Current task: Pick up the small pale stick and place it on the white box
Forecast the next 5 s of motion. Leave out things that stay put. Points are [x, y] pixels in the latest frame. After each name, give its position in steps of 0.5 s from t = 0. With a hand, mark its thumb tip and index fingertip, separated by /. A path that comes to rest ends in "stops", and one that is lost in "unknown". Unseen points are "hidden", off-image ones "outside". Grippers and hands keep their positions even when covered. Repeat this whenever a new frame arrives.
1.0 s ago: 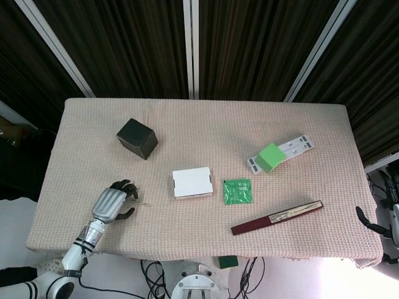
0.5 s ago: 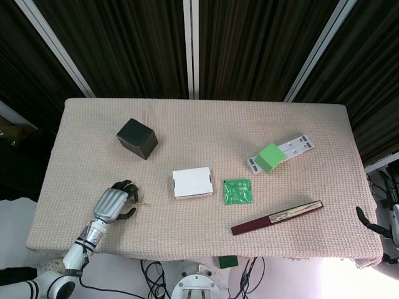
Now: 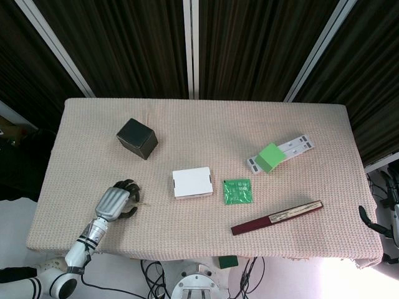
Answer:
small pale stick: [138, 204] [137, 202] [140, 197] [160, 189] [180, 186] [189, 183] stops
left robot hand: [137, 207]/[138, 201] [136, 203]/[137, 201] [139, 197]/[140, 194] [156, 187]/[158, 184] [178, 184]/[180, 181] [185, 180]/[187, 177] [187, 181]/[189, 177] [188, 181]/[195, 173] [188, 189]/[199, 173] [193, 211]/[197, 187] [191, 216]/[193, 188]

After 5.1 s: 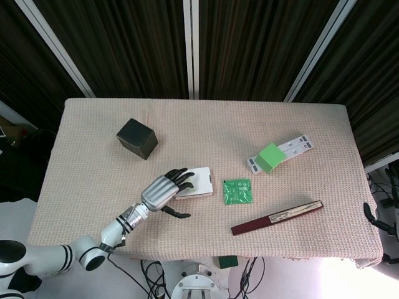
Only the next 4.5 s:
left robot hand: [190, 216]/[193, 188] [191, 218]/[193, 191] [192, 219]/[194, 192] [192, 219]/[194, 193] [191, 218]/[191, 194] [191, 219]/[192, 194] [192, 219]/[193, 194] [193, 218]/[195, 192] [192, 217]/[195, 191] [171, 205]/[174, 170]

